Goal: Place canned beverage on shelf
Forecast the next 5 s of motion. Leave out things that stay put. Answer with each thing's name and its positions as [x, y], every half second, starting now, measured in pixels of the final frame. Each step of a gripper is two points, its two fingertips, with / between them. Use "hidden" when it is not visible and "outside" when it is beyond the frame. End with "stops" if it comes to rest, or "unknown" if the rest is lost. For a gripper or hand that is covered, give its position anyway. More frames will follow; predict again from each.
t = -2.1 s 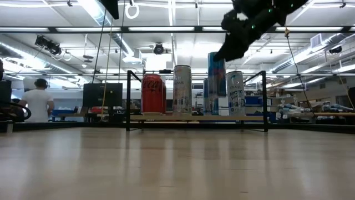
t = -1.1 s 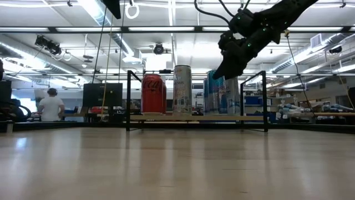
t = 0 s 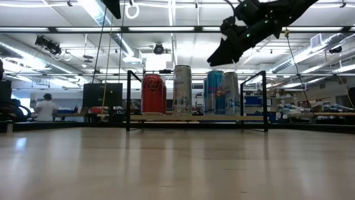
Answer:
robot's right gripper: [208, 62]/[210, 66] [220, 35]/[225, 39] [223, 41]/[232, 46] [221, 68]/[233, 71] [225, 76]/[236, 78] [229, 78]/[234, 79] [234, 77]/[235, 78] [237, 78]/[237, 79] [237, 78]/[238, 79] [237, 78]/[238, 79] [236, 73]/[238, 75]

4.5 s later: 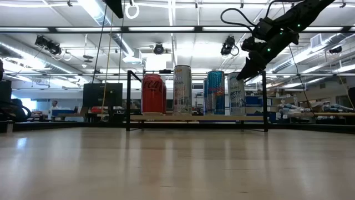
robot's left gripper: [121, 17]/outside [121, 17]/outside [115, 17]/outside [96, 2]/outside outside outside outside outside outside outside outside
robot's right gripper: [237, 78]/[238, 79] [236, 73]/[238, 75] [239, 36]/[237, 48] outside/[238, 20] outside/[241, 10] outside/[244, 20] outside/[252, 10] outside/[251, 5] [278, 0]/[242, 22] outside/[242, 21] outside/[241, 19]

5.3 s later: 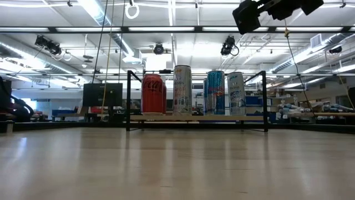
white Celsius Arctic Vibe can: hidden [88, 74] [129, 82] [153, 93] stops
robot's left gripper: outside [67, 43]/[64, 31] [135, 59]/[134, 51] [155, 71]/[152, 66] [159, 71]/[157, 63] [158, 71]/[154, 63] [166, 46]/[166, 33] [142, 29]/[139, 13] [132, 4]/outside outside outside
robot's right gripper: outside/[239, 19] [281, 3]/[244, 25] [277, 6]/[243, 29] [269, 21]/[239, 43] [268, 29]/[239, 51] [270, 27]/[239, 50] [262, 23]/[233, 45] outside outside [167, 11]/[159, 27] [152, 48]/[148, 56]

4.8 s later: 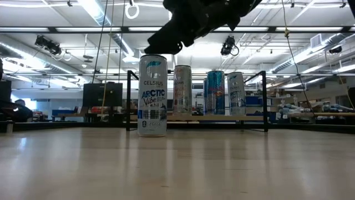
white Celsius Arctic Vibe can: [153, 96] [153, 96] [153, 96] [153, 96] [155, 94] [187, 76] [225, 55] [243, 67] [242, 86] [242, 90] [243, 90]
robot's right gripper: [152, 41]/[148, 51] [156, 53]/[152, 61] [157, 56]/[153, 64] [155, 60]/[152, 69] [153, 70]/[151, 76] [183, 24]/[179, 32] [230, 16]/[229, 21] [237, 52]/[237, 55] [239, 71]/[239, 75] [237, 76]/[237, 80] [239, 76]/[240, 79]

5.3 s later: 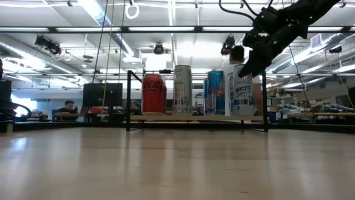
robot's left gripper: outside outside outside outside outside outside [64, 5]/outside [65, 33]/outside [51, 60]/outside [36, 75]/outside [43, 82]/outside
robot's right gripper: [238, 76]/[239, 79] [234, 51]/[236, 59] outside/[255, 17] outside outside outside/[301, 13] outside/[279, 22] [291, 10]/[272, 30] [287, 24]/[270, 41] [278, 46]/[267, 59] [270, 60]/[264, 70]

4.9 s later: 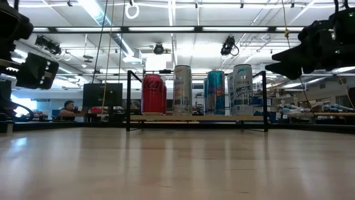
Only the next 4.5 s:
robot's left gripper: [36, 76]/outside [42, 90]/outside [45, 73]/outside [80, 52]/[54, 24] [89, 34]/[70, 5] [88, 28]/outside [88, 28]/outside [83, 24]/outside stops
robot's right gripper: [271, 58]/[265, 68] [270, 60]/[264, 70] [270, 60]/[264, 70] [294, 43]/[271, 58] [312, 28]/[280, 46] [313, 16]/[281, 35] stops

